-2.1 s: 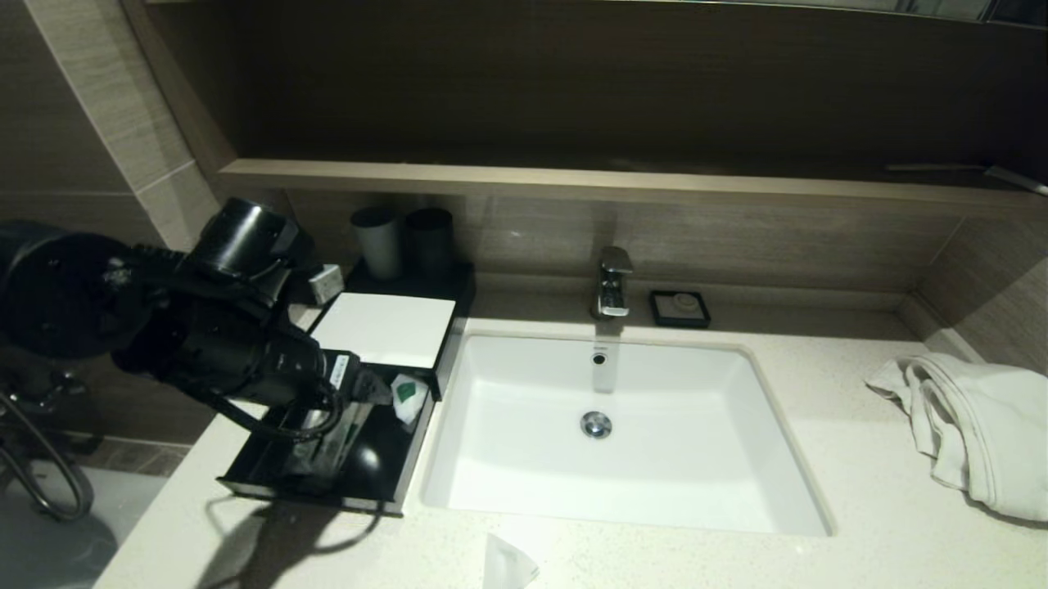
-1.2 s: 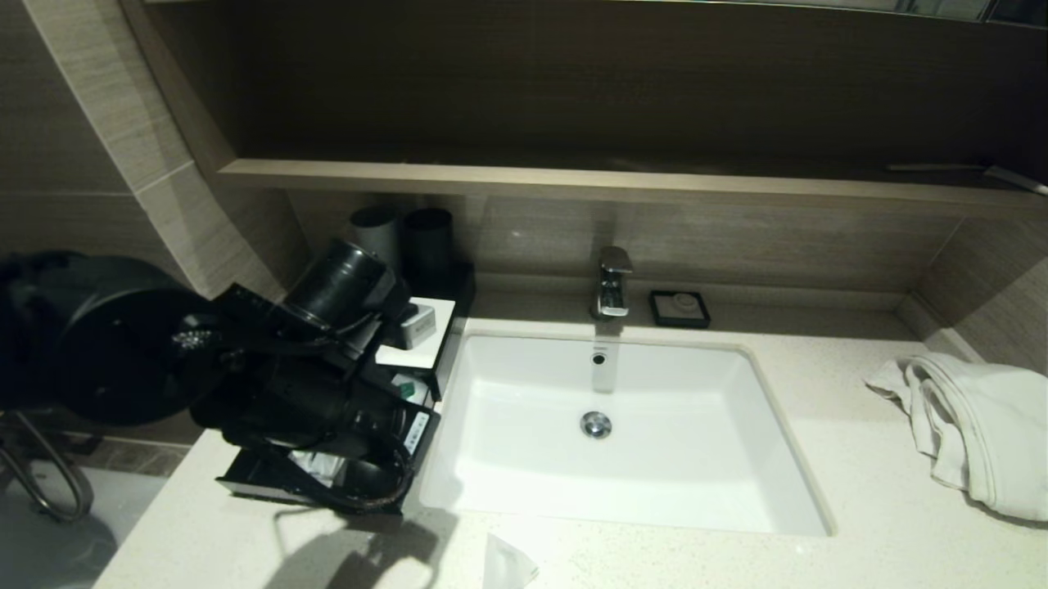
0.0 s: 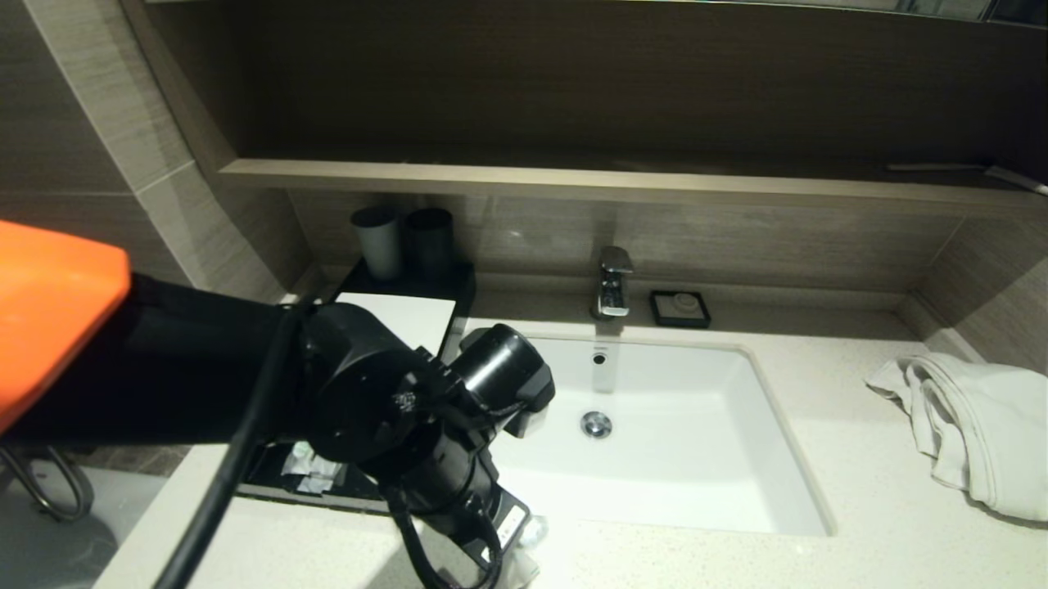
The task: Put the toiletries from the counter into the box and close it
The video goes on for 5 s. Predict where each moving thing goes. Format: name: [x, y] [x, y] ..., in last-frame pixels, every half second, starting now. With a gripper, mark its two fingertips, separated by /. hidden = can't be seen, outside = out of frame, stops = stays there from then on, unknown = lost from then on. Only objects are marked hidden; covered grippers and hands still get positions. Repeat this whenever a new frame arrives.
robot's left gripper: [486, 527]/[488, 528] [492, 548]/[494, 550] [493, 557]/[495, 559] [498, 566]/[499, 568] [505, 570]/[506, 572] [496, 552]/[515, 581] [483, 537]/outside [477, 542]/outside [476, 545]/outside [475, 549]/outside [474, 553]/outside

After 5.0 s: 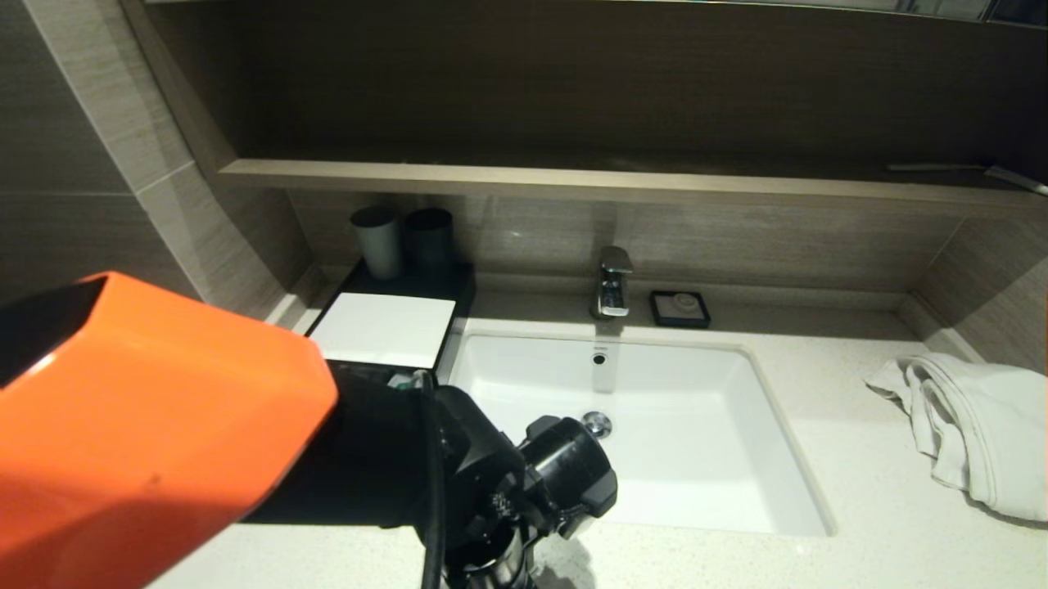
robot's left gripper: [474, 553]/outside [472, 557]/outside [472, 562]/outside [475, 571]/outside outside outside [492, 587]/outside [484, 568]/[485, 571] [473, 557]/[474, 559] [493, 533]/[495, 536] [499, 503]/[536, 555]

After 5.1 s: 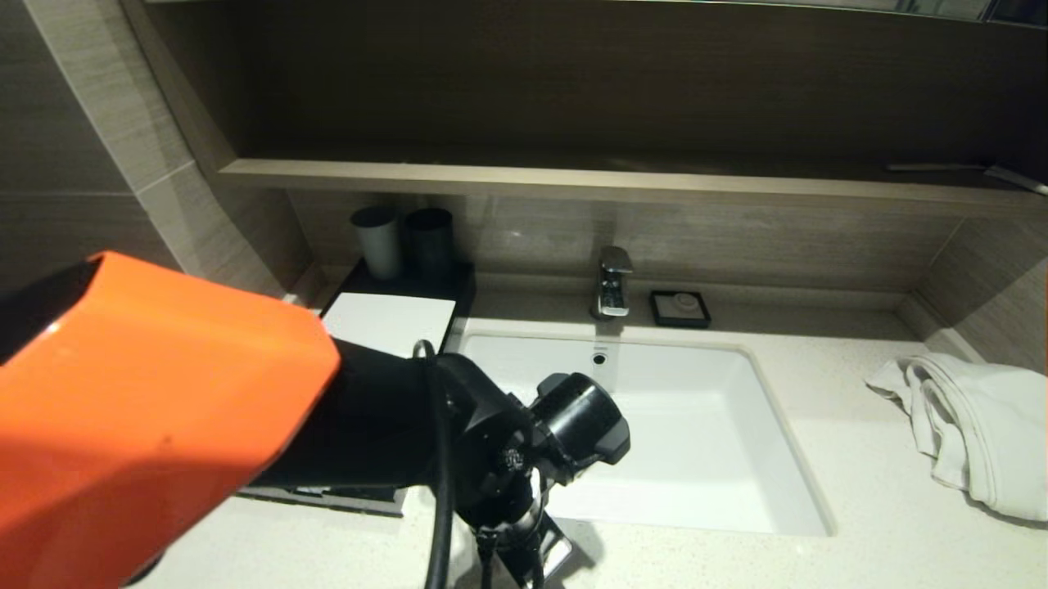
robot's left gripper: [498, 502]/[537, 559] [489, 502]/[539, 576] [481, 505]/[534, 587] [478, 509]/outside [478, 508]/outside [495, 533]/[514, 563] [504, 547]/[505, 549] [500, 539]/[501, 541] [499, 500]/[500, 502] [511, 469]/[527, 490] [502, 446]/[541, 505]

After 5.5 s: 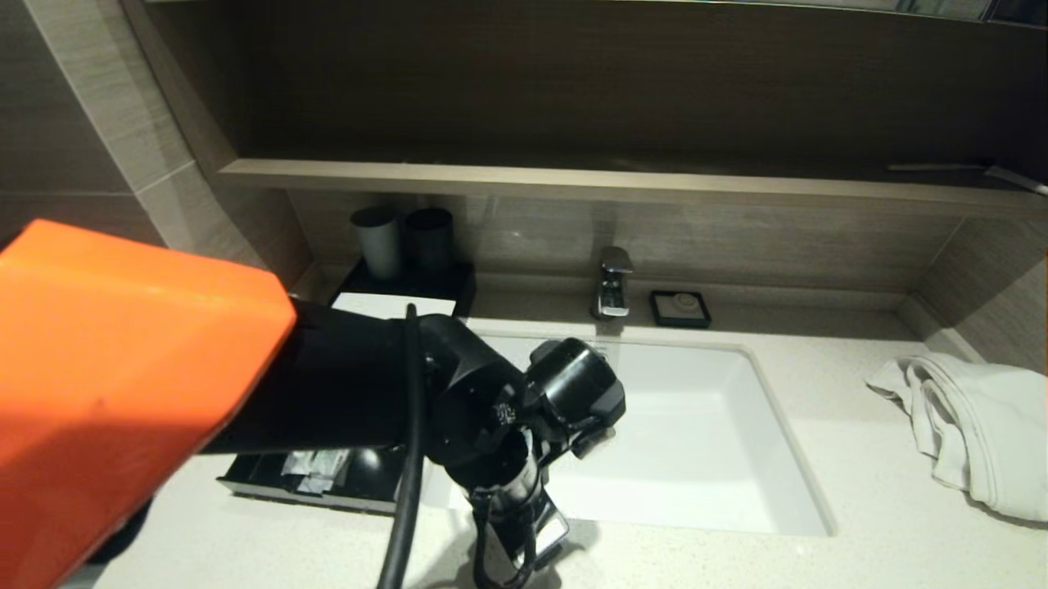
robot's left gripper: [497, 470]/[542, 551] [514, 478]/[562, 564] [513, 485]/[560, 574] [504, 494]/[549, 585] [504, 496]/[549, 587] [503, 498]/outside [502, 500]/outside [512, 524]/[532, 564] [519, 544]/[521, 546] [510, 526]/[511, 528] [484, 481]/[485, 483]

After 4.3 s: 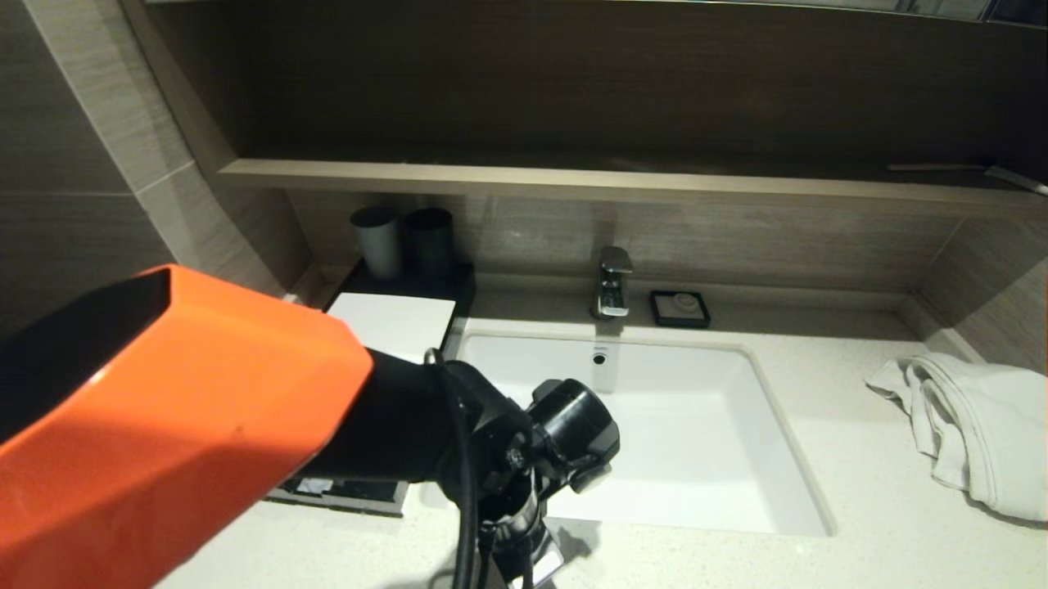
robot's left gripper: [515, 537]/[516, 539] [493, 496]/[494, 498] [440, 445]/[442, 447] [356, 425]/[358, 426] [346, 435]/[348, 435] [353, 447]/[355, 448] [361, 442]/[371, 446] [342, 426]/[392, 446] [293, 415]/[367, 442] [261, 511]/[264, 512] [260, 565]/[262, 565]

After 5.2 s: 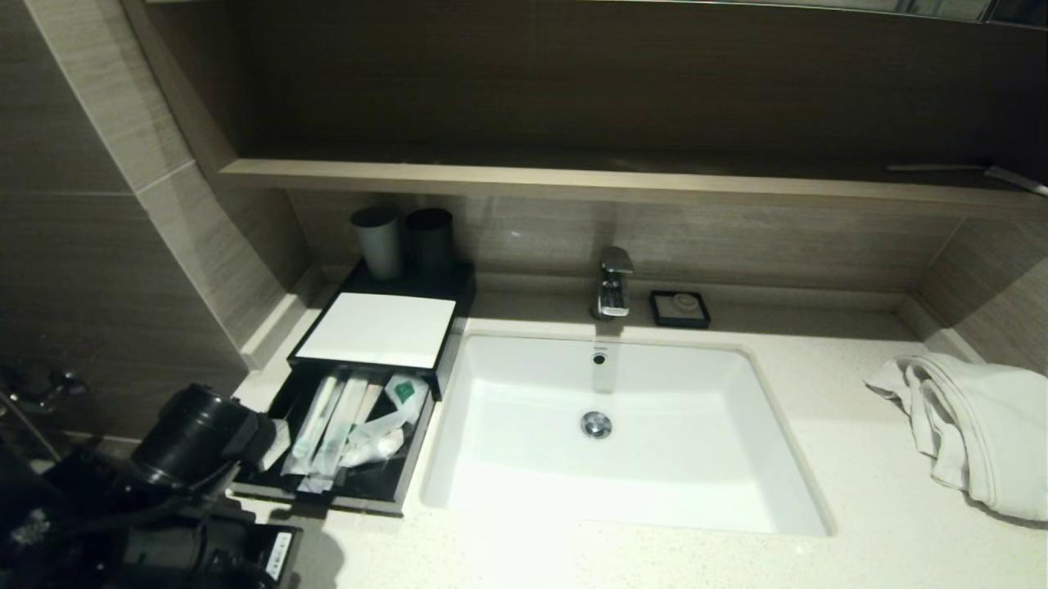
clear toiletry packet with white contents: [372, 440] [372, 440] [372, 440] [373, 438] [379, 423] [386, 405] [389, 391] hidden hidden hidden hidden
black box drawer: [336, 437] [336, 437] [336, 437] [337, 434] [345, 420] [355, 399] [364, 382] [369, 372] [372, 364] [376, 356] [378, 352]
robot's left gripper: [274, 558]/[276, 559] [280, 551]/[283, 552] [302, 532]/[304, 532] [310, 516]/[312, 516] [318, 491]/[320, 491] [329, 467]/[331, 467] [336, 447]/[338, 447] [344, 432]/[346, 432] [346, 417]/[348, 417] [348, 410]/[350, 409] [350, 402]/[352, 401]

